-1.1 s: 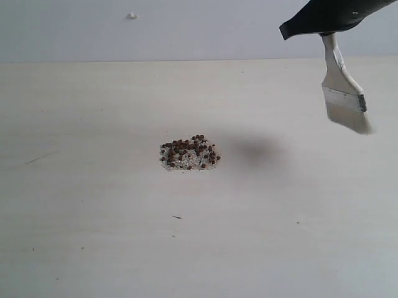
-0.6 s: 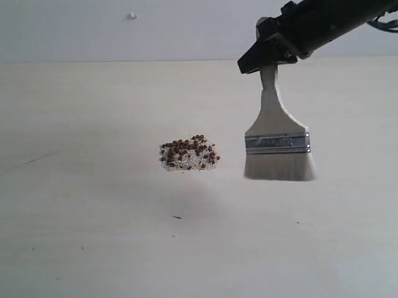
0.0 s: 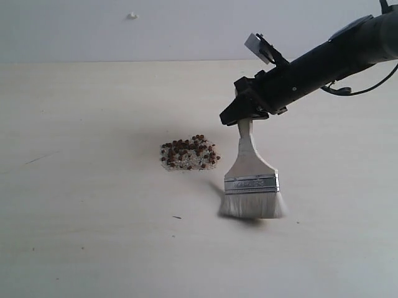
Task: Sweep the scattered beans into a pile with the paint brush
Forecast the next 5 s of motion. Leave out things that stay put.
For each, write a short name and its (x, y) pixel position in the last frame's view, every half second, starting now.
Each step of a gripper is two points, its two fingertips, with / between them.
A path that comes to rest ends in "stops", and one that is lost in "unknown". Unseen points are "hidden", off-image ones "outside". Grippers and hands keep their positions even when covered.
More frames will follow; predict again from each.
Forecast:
robot's right gripper: (221, 122)/(224, 123) (222, 120)/(231, 123) (224, 107)/(237, 110) (237, 75)/(237, 75) (362, 31)/(362, 31) outside outside outside outside stops

